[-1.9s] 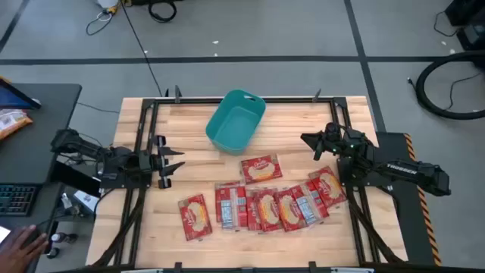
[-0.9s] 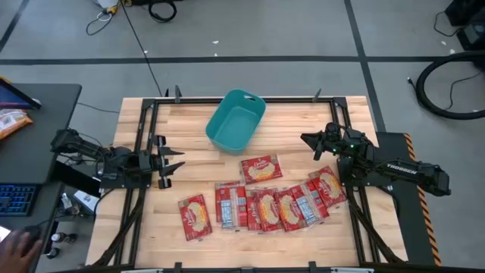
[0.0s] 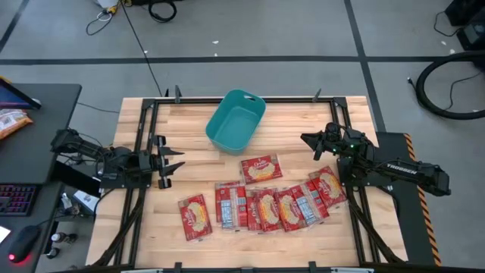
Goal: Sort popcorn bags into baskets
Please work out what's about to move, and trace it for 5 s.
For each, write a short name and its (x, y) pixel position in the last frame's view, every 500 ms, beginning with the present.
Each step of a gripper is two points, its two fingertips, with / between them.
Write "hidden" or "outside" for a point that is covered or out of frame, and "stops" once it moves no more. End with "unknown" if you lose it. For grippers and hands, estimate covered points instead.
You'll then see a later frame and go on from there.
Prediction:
robot's left gripper: (184, 154)/(185, 162) (184, 154)/(185, 162) (185, 154)/(185, 162) (186, 155)/(184, 161) (190, 165)/(187, 171) (211, 183)/(210, 190) (212, 188)/(213, 195) (226, 189)/(226, 197) (223, 195)/(222, 203) (223, 194)/(220, 201) (207, 199)/(205, 206)

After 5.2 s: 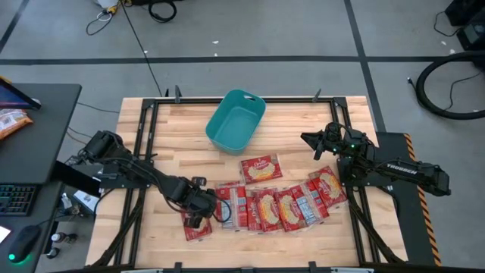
red popcorn bag with white label: (233, 208) (233, 208) (233, 208) (233, 208) (235, 208) (236, 194) (237, 170) (238, 147) (238, 139) (237, 136) (235, 133)
robot's left gripper: (203, 203)/(202, 211) (206, 204)/(205, 211) (219, 199)/(217, 206) (225, 198)/(218, 207) (228, 202)/(223, 208) (224, 204)/(224, 204) (220, 188)/(220, 188) (229, 157)/(229, 157) (225, 129)/(225, 129) (221, 122)/(223, 123) (241, 138)/(242, 144)

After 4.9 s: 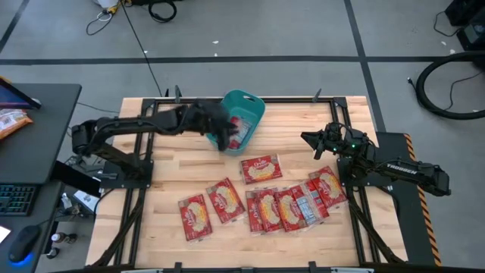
red popcorn bag: (226, 200) (226, 200) (226, 200) (226, 200) (226, 197) (229, 172) (232, 124) (233, 121) (242, 125) stops
robot's left gripper: (238, 128)/(240, 133) (239, 173)/(237, 180) (227, 197)/(222, 205) (221, 202)/(215, 210) (217, 205)/(216, 207) (228, 177)/(227, 178) (230, 125)/(231, 126) (230, 115)/(233, 116) (242, 134)/(244, 144) (227, 185)/(224, 195) (198, 213)/(193, 222)

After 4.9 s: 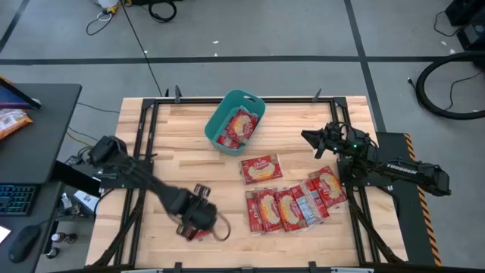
red popcorn bag: (195, 218) (195, 218) (195, 217) (195, 217) (198, 203) (224, 158) (240, 116) (233, 126) stops
robot's left gripper: (202, 209)/(199, 218) (188, 222)/(182, 229) (188, 218)/(181, 225) (188, 220)/(183, 224) (191, 210)/(191, 210) (218, 166)/(218, 166) (233, 127)/(233, 128) (231, 118)/(233, 120) (259, 137)/(261, 144) (262, 172)/(263, 180) (259, 175)/(260, 185)

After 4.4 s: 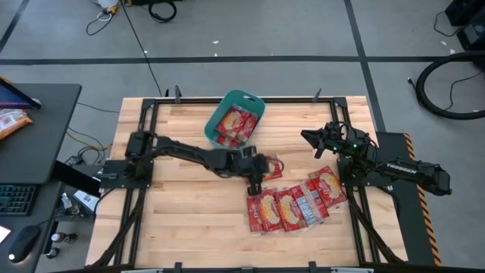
robot's left gripper: (264, 170)/(265, 177) (260, 176)/(261, 184) (257, 178)/(258, 186) (255, 181)/(255, 182) (256, 172)/(256, 172) (256, 162)/(256, 162) (258, 161)/(258, 162) (247, 176)/(247, 183) (248, 175)/(248, 186) (245, 179)/(245, 185) (245, 178)/(245, 178)

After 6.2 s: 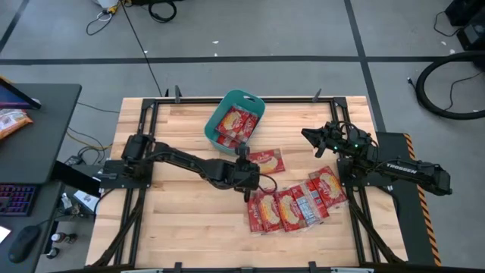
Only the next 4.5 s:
robot's left gripper: (251, 162)/(251, 162) (259, 163)/(260, 169) (267, 160)/(268, 167) (265, 170)/(265, 171) (269, 165)/(269, 165) (268, 172)/(269, 181) (266, 172)/(267, 183) (260, 175)/(260, 183) (259, 180)/(259, 182) (260, 180)/(260, 180)
robot's right gripper: (302, 131)/(303, 129) (302, 131)/(303, 129) (302, 131)/(303, 129) (302, 131)/(303, 129) (302, 130)/(303, 129) (302, 130)/(303, 128) (302, 130)/(303, 128) (302, 130)/(303, 128) (304, 128)/(304, 126) (291, 147)/(292, 145)

